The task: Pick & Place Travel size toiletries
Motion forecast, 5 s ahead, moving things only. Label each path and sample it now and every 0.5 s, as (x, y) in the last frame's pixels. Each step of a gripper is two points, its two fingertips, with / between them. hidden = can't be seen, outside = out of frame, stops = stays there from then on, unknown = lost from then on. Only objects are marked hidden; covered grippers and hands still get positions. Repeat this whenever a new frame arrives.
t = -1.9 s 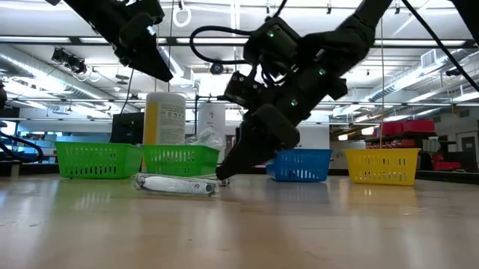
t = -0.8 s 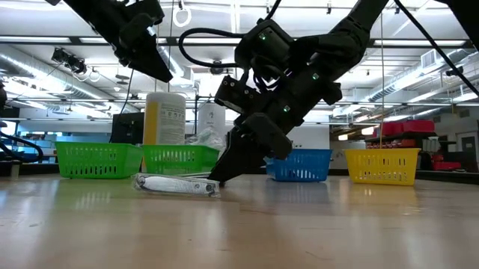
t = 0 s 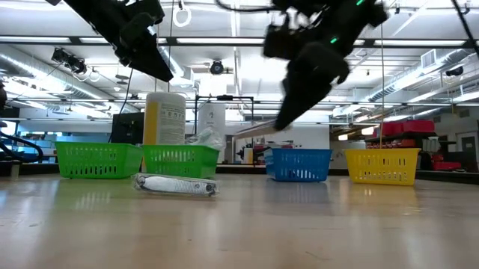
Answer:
small plastic-wrapped metal grooming tool: (256, 131) (364, 105) (374, 136) (384, 167) (385, 176) stops
robot's left gripper: (168, 80)/(171, 78) (169, 79)/(172, 77) (169, 79)/(172, 77) (169, 79)/(172, 77) (169, 79)/(172, 77) (169, 79)/(172, 77) (170, 82)/(171, 77) (174, 76)/(167, 63) (172, 137)/(153, 126) (175, 189)/(156, 191) (170, 193)/(164, 194)
robot's right gripper: (272, 130)/(271, 130) (373, 103)/(374, 101) (403, 137)/(405, 134) (391, 162)/(394, 159) (383, 169)/(386, 164) (349, 136)/(355, 134) (319, 123)/(326, 125) (303, 111)/(310, 116) (290, 96)/(297, 104) (283, 71)/(288, 83) (283, 70)/(288, 82)

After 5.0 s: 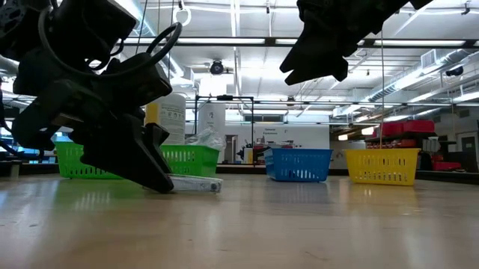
plastic-wrapped silver nail clipper: (182, 183) (219, 156) (245, 139) (256, 137) (256, 137) (256, 137) (266, 147) (302, 138) (359, 115) (385, 153) (384, 172)
robot's left gripper: (170, 193)/(164, 194) (203, 172)/(201, 171) (247, 136)/(246, 133) (249, 142)/(248, 140) (249, 141)/(248, 139) (250, 141)/(249, 138) (250, 142)/(249, 138) stops
robot's right gripper: (283, 70)/(288, 82) (261, 94)/(258, 105) (253, 126)/(251, 128) (263, 141)/(262, 141) (264, 145)/(264, 145) (265, 146)/(264, 145) (271, 151)/(270, 151) (312, 153)/(310, 153) (368, 116)/(369, 115) (400, 157)/(402, 156) (380, 163)/(384, 160)

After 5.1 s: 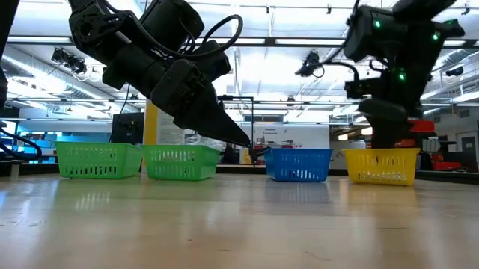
robot's left gripper: (249, 144)/(247, 141) (247, 147)/(248, 142) (204, 122)/(209, 114) (55, 105)/(66, 95) outside outside outside outside outside outside outside
robot's right gripper: (375, 159)/(380, 157) (316, 111)/(320, 110) (296, 95)/(297, 96) (278, 74)/(278, 75) (262, 46)/(263, 46) stops

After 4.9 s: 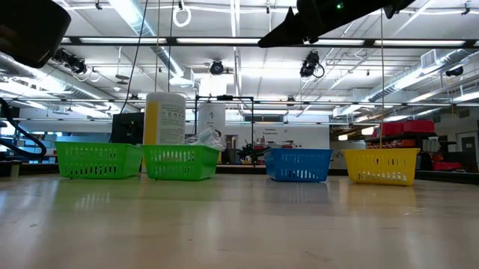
long flat wrapped nail file: hidden hidden hidden (90, 137) (158, 91) (232, 56) (267, 68) (266, 96) (270, 93) (269, 88) (269, 88)
robot's left gripper: outside outside outside (60, 171)/(60, 174) (194, 70)/(199, 68) (251, 54)/(255, 53) (269, 78)/(272, 76) (274, 92)/(277, 93) (278, 87)/(281, 88) (277, 81)/(280, 83) (278, 80)/(281, 82)
robot's right gripper: (259, 44)/(261, 44) (259, 44)/(261, 44) (258, 42)/(259, 43) (259, 45)/(261, 44) (284, 82)/(279, 81) (308, 47)/(303, 53) (307, 69)/(308, 68) (286, 73)/(294, 84) (278, 73)/(285, 85) (277, 72)/(285, 84) (277, 69)/(280, 76)

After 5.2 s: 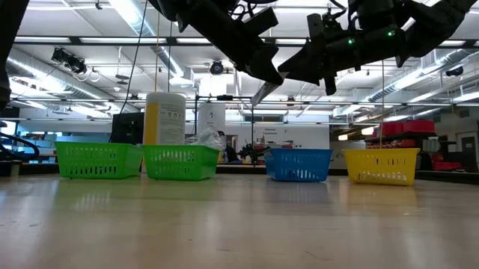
long flat wrapped nail file: (269, 88) (269, 88) (274, 99) (284, 121) (294, 143) (293, 157) (294, 166) stops
robot's left gripper: (277, 80)/(281, 82) (277, 80)/(280, 82) (276, 80)/(281, 82) (276, 80)/(283, 82) (274, 81)/(282, 83) (274, 81)/(282, 83) (242, 66)/(249, 64) (173, 35)/(178, 32) (143, 48)/(143, 40) (130, 53)/(129, 46) (132, 56)/(128, 48)
robot's right gripper: (277, 70)/(280, 75) (278, 71)/(280, 75) (278, 72)/(280, 76) (290, 104)/(293, 106) (297, 129)/(300, 132) (293, 134)/(300, 138) (297, 103)/(303, 106) (325, 38)/(325, 40) (342, 37)/(342, 37) (363, 38)/(363, 38) (393, 40)/(393, 41)

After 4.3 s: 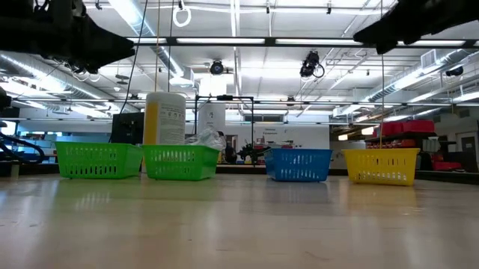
robot's left gripper: (134, 51)/(133, 44) (132, 60)/(128, 53) stops
robot's right gripper: (354, 37)/(354, 37) (388, 38)/(387, 38) (393, 55)/(393, 56) (388, 62)/(388, 62) (374, 71)/(374, 71) stops

